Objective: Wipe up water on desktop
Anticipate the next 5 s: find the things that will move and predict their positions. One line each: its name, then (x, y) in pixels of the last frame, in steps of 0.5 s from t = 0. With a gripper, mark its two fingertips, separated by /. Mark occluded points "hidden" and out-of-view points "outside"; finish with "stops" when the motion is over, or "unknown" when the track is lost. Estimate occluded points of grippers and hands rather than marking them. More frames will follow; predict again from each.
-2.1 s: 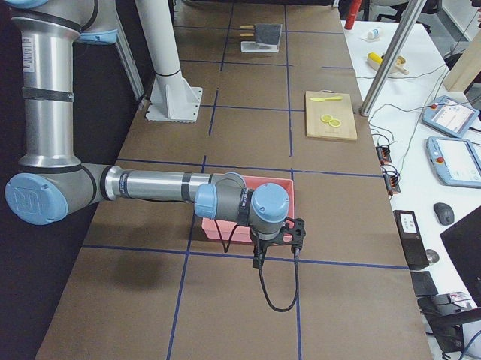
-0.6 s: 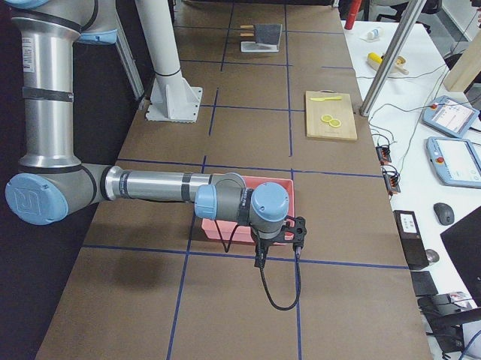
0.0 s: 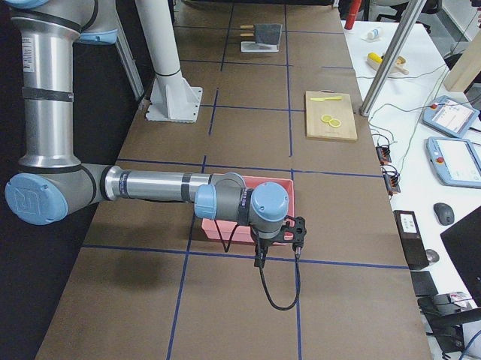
robot's left gripper: outside outside outside outside (269, 4)/(270, 8) (263, 17)/(264, 21) (262, 22)/(263, 26) stops

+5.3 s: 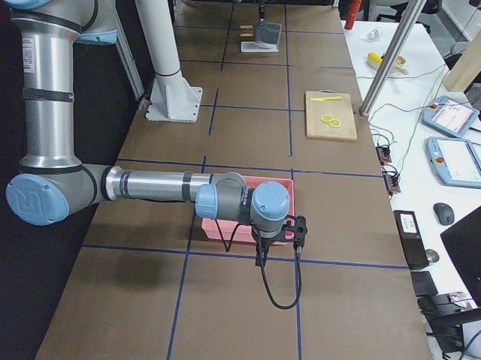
grey cloth: (268, 33) (269, 27) (271, 21) (275, 13) (278, 16) (280, 26) (282, 35) (283, 45) (283, 57) (279, 65) (274, 72)
robot's left gripper: (261, 24)/(261, 25) (263, 19)/(263, 19) (265, 12)/(266, 12) (272, 2)/(273, 2) outside (282, 12)/(283, 12) (281, 23)/(281, 23) (281, 34)/(281, 34) (283, 48)/(283, 49) (283, 54)/(283, 54) (272, 61)/(272, 61)
robot's right gripper: (264, 231)/(261, 259) (266, 230)/(262, 258) (273, 225)/(271, 252) (283, 212)/(282, 239) (292, 183)/(294, 208) (302, 139)/(306, 160) (291, 96)/(299, 113) (270, 78)/(281, 90) (265, 71)/(277, 79) (259, 68)/(270, 75) (256, 67)/(267, 75)

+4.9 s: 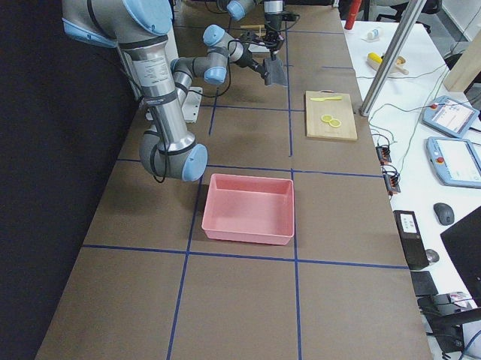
grey cloth: (275, 71) (269, 75) (267, 77) (266, 77) (266, 78) (267, 77) (268, 76) (268, 76) (268, 76) (266, 82) (265, 92)
robot's left gripper: (273, 60)/(273, 60) (267, 63)/(267, 64) (263, 66)/(264, 66) (263, 66)/(263, 66) (264, 66)/(264, 66) (265, 65)/(265, 65) (267, 64)/(267, 64) (267, 64)/(267, 64) (265, 63)/(269, 64) (262, 59)/(272, 62) (270, 48)/(282, 51)
robot's right gripper: (256, 67)/(268, 75) (256, 68)/(266, 75) (258, 69)/(265, 74) (258, 70)/(264, 74) (258, 70)/(264, 74) (258, 70)/(264, 75) (259, 71)/(263, 75) (261, 73)/(261, 73) (261, 72)/(261, 73) (261, 72)/(262, 72) (261, 79)/(261, 79)

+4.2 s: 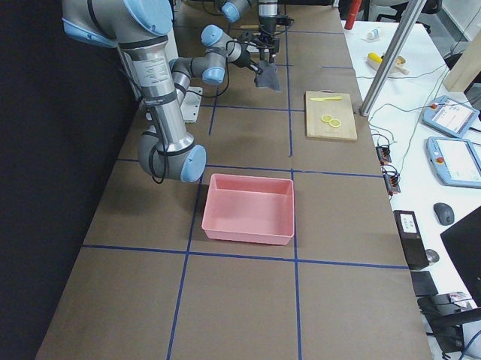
grey cloth: (268, 76) (266, 86) (264, 96) (263, 109) (264, 134) (263, 149) (260, 155) (251, 150) (244, 143) (239, 135) (250, 141)
robot's left gripper: (263, 61)/(271, 64) (264, 57)/(275, 60) (273, 41)/(284, 44) (267, 21)/(275, 25) (265, 5)/(269, 11) outside/(267, 4) stops
robot's right gripper: (261, 72)/(262, 72) (261, 73)/(262, 73) (259, 86)/(260, 86) (257, 103)/(258, 103) (263, 124)/(263, 124) (261, 141)/(261, 141) (248, 144)/(249, 144) (238, 139)/(238, 139) (230, 127)/(231, 128) (223, 120)/(224, 121) (242, 130)/(242, 130)

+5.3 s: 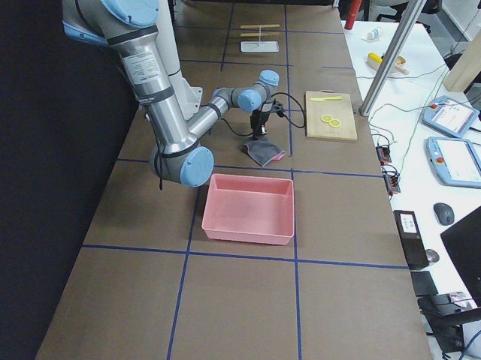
grey cloth: (263, 151) (268, 156) (258, 147) (253, 139) (248, 131) (254, 123) (272, 117) (274, 132) (262, 164) (249, 191) (244, 203)
robot's left gripper: outside/(269, 2) outside/(269, 0) outside outside outside outside outside outside outside stops
robot's right gripper: (257, 141)/(257, 142) (260, 147)/(260, 147) (248, 137)/(248, 138) (235, 125)/(236, 126) (232, 117)/(232, 118) (249, 104)/(249, 105) (267, 94)/(268, 95) (272, 115)/(272, 116) (257, 153)/(257, 154) (243, 179)/(244, 181) (244, 180)/(246, 191)

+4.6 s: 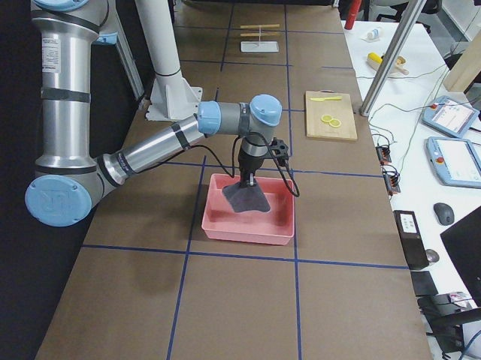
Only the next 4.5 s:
grey cloth: (246, 197) (243, 205) (241, 213) (240, 217) stops
robot's right gripper: (243, 183)/(243, 185) (246, 177)/(250, 190) (257, 185)/(262, 207) (259, 212)/(262, 237) (260, 213)/(258, 239) (256, 215)/(253, 241) stops

